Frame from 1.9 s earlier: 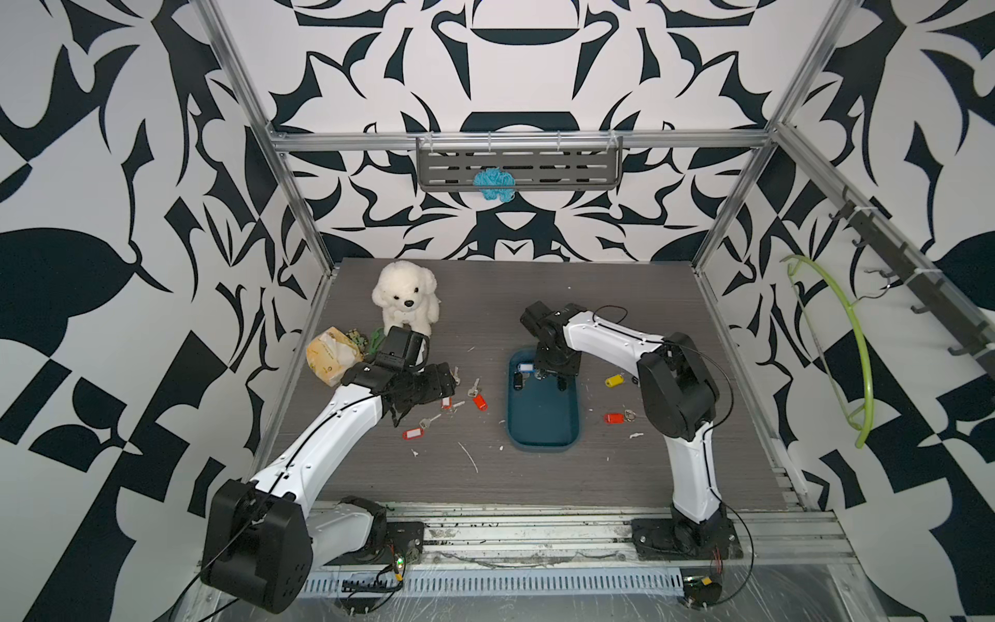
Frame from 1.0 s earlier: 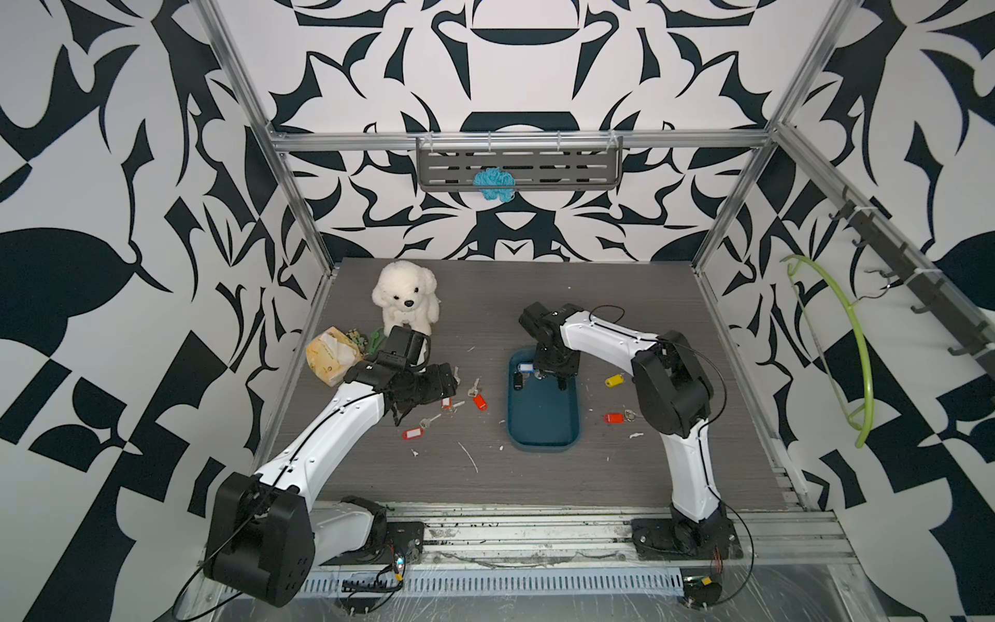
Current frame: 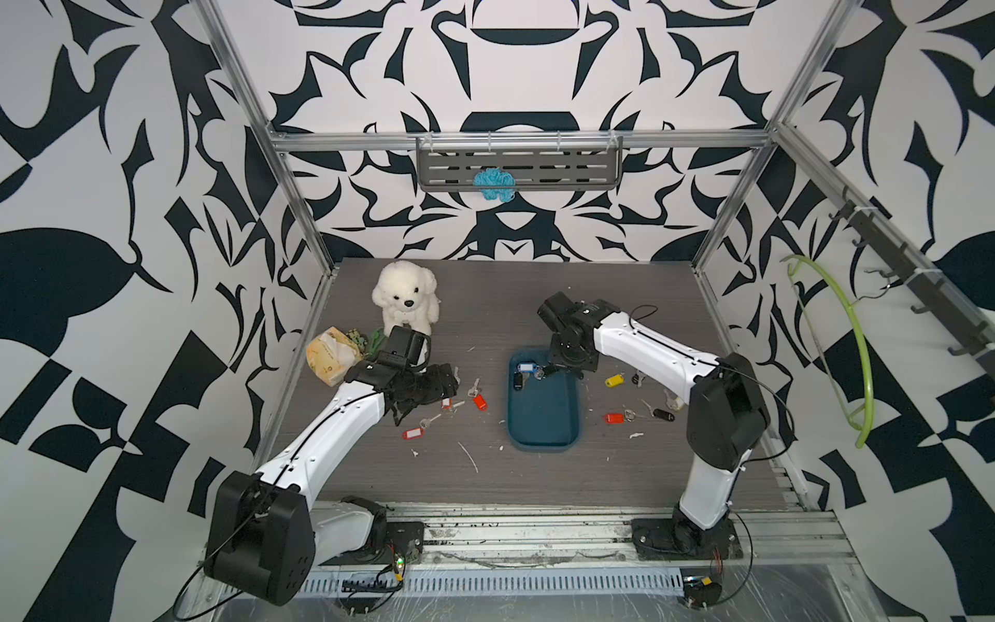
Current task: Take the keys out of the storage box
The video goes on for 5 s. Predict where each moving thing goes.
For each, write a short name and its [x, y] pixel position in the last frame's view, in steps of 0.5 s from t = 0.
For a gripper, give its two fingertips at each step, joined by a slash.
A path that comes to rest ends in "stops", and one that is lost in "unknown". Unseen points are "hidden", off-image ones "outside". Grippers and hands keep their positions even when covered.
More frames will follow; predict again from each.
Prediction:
key with black tag: [577, 373] [604, 364] [627, 357] stops
key with black tag: [547, 370] [547, 370] [547, 370] [547, 370] [547, 370] hidden hidden hidden hidden [539, 390] [539, 390]
robot's left gripper: [425, 397]/[457, 385] [425, 397]/[457, 386] [430, 397]/[462, 386] [451, 384]/[485, 382] [514, 361]/[545, 365] [525, 379]/[555, 379] [527, 383]/[554, 376] [538, 374]/[561, 368] [553, 370]/[560, 369] [545, 384]/[555, 383] [531, 378]/[556, 377]
robot's right gripper: [569, 364]/[569, 364] [612, 340]/[613, 340] [625, 350]/[628, 351] [629, 334]/[646, 341] [667, 356]/[683, 363] [665, 380]/[680, 384] [660, 386]/[674, 390] [658, 386]/[670, 389] stops

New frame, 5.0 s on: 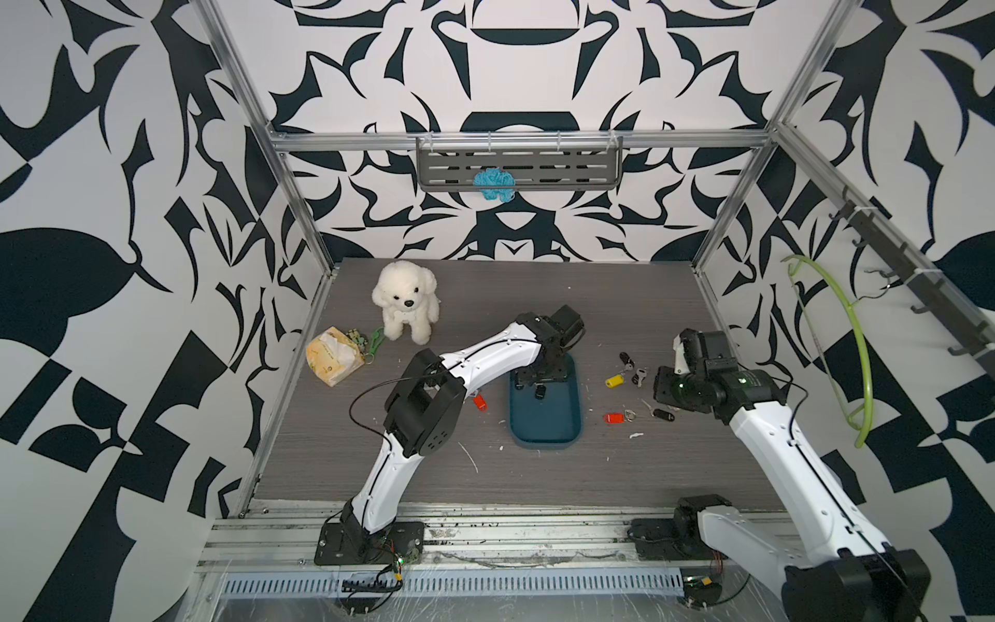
key with black tag: [539, 390] [539, 390] [539, 390] [538, 390] [524, 376] [466, 374] [423, 390] [426, 379] [431, 370] [431, 370] hidden
robot's left gripper: [531, 378]/[556, 377] [528, 392]/[553, 391] [534, 399]/[546, 398] [536, 399]/[545, 399] [530, 377]/[539, 377] [490, 351]/[501, 349] [429, 391]/[439, 388] [428, 386]/[436, 383] [421, 376]/[452, 365] [416, 364]/[453, 350] [422, 382]/[458, 370]
robot's right gripper: [655, 388]/[665, 390] [653, 388]/[664, 391] [653, 388]/[664, 391] [653, 390]/[663, 392] [653, 390]/[663, 392] [653, 391]/[663, 394] [651, 395]/[661, 398] [650, 395]/[660, 398] [648, 395]/[661, 399] [648, 395]/[662, 399] [600, 370]/[615, 373]

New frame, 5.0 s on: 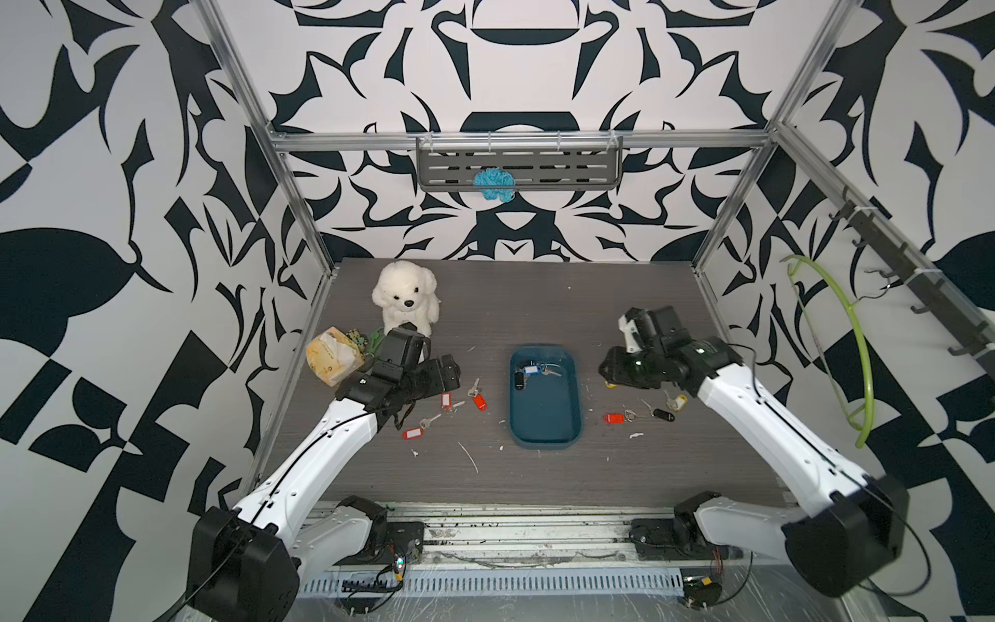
robot's right gripper: [600, 370]/[615, 373] [545, 366]/[560, 369] [528, 366]/[542, 368] [536, 360]/[547, 362] [537, 363]/[553, 365] [538, 366]/[552, 368] [547, 367]/[547, 367] [549, 366]/[559, 367] [554, 369]/[565, 370] [554, 378]/[563, 379] [559, 376]/[562, 376]

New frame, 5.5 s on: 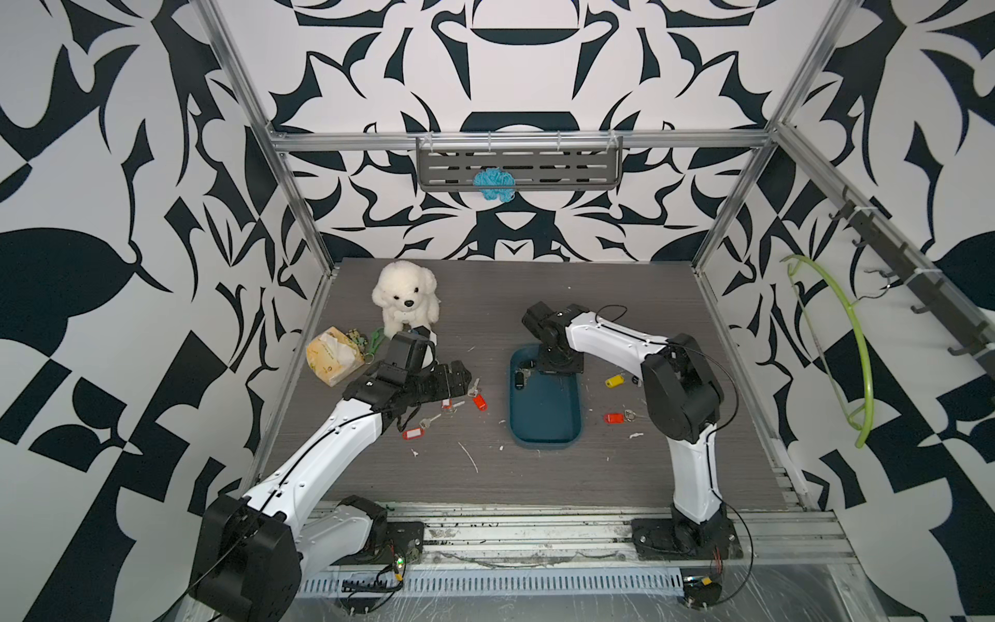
key with blue tag: [554, 373] [576, 369] [598, 365] stops
key with black tag: [519, 378] [519, 378] [519, 378] [519, 378] [519, 378] [519, 378] [519, 378] [525, 383] [533, 389] [544, 398] [549, 403]
key with black and white tag: [529, 367] [529, 367] [529, 367] [529, 367] [529, 367] hidden hidden hidden hidden [555, 387] [555, 387]
robot's left gripper: [435, 385]/[471, 377] [436, 385]/[471, 378] [436, 386]/[472, 378] [438, 386]/[473, 379] [441, 387]/[477, 382] [510, 365]/[547, 368] [538, 371]/[554, 370] [525, 371]/[526, 371] [540, 380]/[541, 380] [543, 388]/[562, 387] [534, 388]/[554, 386]
robot's right gripper: [561, 371]/[562, 371] [570, 355]/[571, 355] [620, 354]/[621, 354] [599, 365]/[605, 366] [610, 351]/[628, 355] [652, 360]/[667, 363] [660, 376]/[671, 378] [657, 379]/[664, 380] stops

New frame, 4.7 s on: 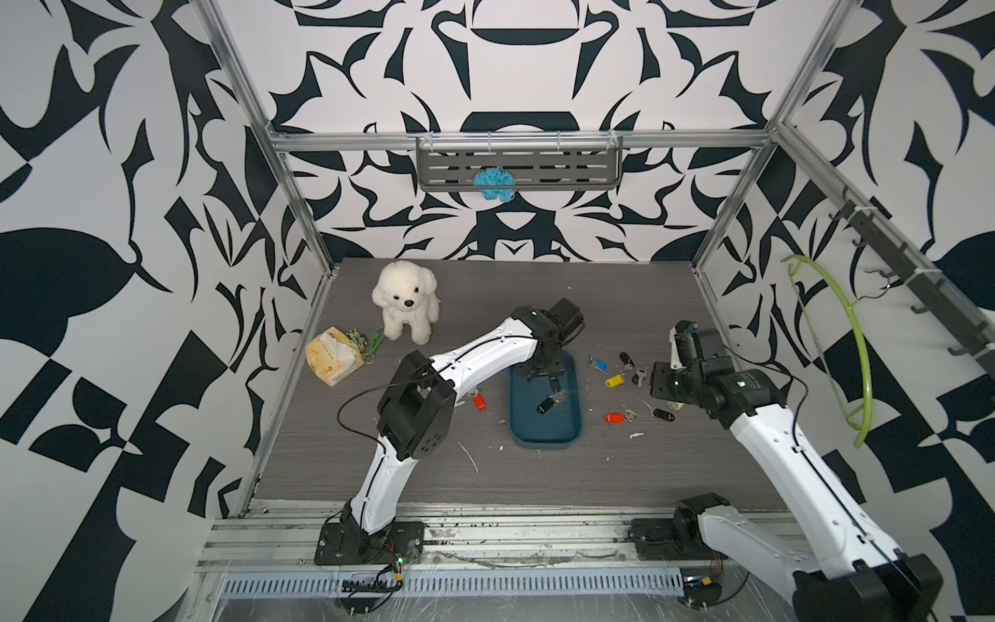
key with black tag: [549, 403] [548, 404] [547, 404] [549, 403] [549, 403] [549, 403] [546, 404] [539, 399] [515, 385] [462, 390] [453, 412]
robot's left gripper: [528, 373]/[552, 370] [539, 394]/[559, 391] [539, 403]/[554, 401] [542, 395]/[557, 393] [543, 395]/[556, 393] [542, 398]/[555, 397] [546, 398]/[549, 398] [542, 398]/[543, 398] [525, 370]/[526, 370] [453, 389]/[454, 389] [444, 408]/[472, 403]
robot's right gripper: [656, 379]/[664, 381] [654, 381]/[662, 382] [653, 383]/[661, 384] [653, 383]/[660, 385] [652, 383]/[659, 385] [652, 383]/[659, 385] [652, 383]/[659, 385] [652, 383]/[659, 384] [652, 383]/[659, 385] [640, 386]/[647, 387] [593, 395]/[609, 397]

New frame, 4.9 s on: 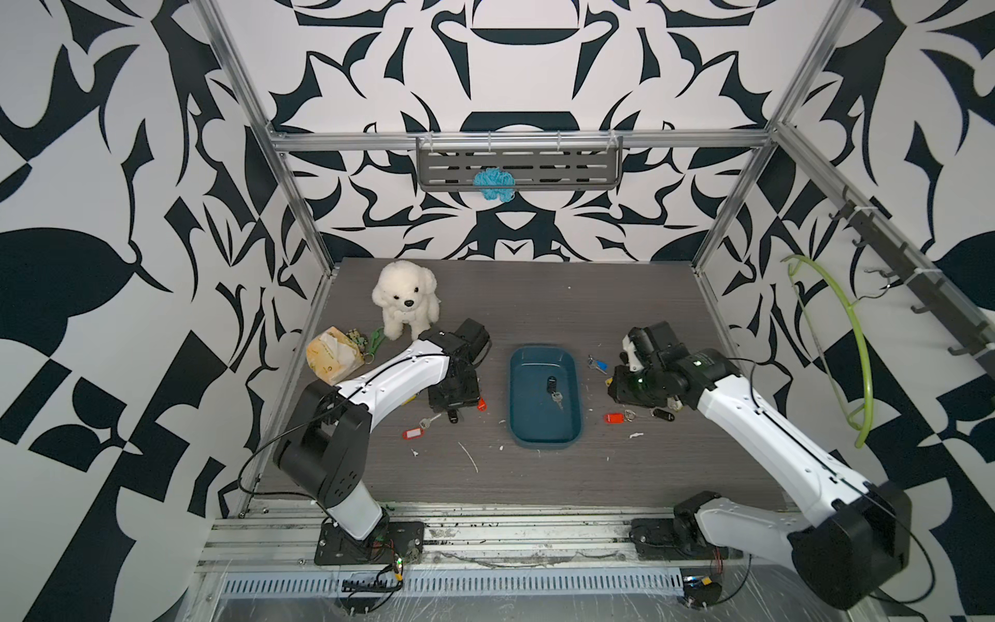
key with black and white tag: [554, 390] hidden hidden [555, 392] [557, 393] [559, 393] [568, 384] [598, 364] [625, 389] stops
robot's left gripper: [448, 408]/[468, 404] [435, 401]/[468, 394] [419, 398]/[453, 389] [421, 406]/[455, 397] [427, 412]/[461, 404] [429, 413]/[462, 406] [430, 414]/[463, 407] [431, 414]/[464, 407] [431, 414]/[464, 406] [429, 406]/[463, 399] [387, 326]/[437, 329]
robot's right gripper: [608, 392]/[621, 394] [561, 381]/[577, 382] [536, 395]/[553, 394] [550, 386]/[566, 386] [550, 394]/[564, 394] [557, 394]/[558, 394] [561, 382]/[561, 382] [617, 343]/[617, 343] [630, 385]/[631, 385] [620, 377]/[642, 384] [642, 330]/[686, 334]

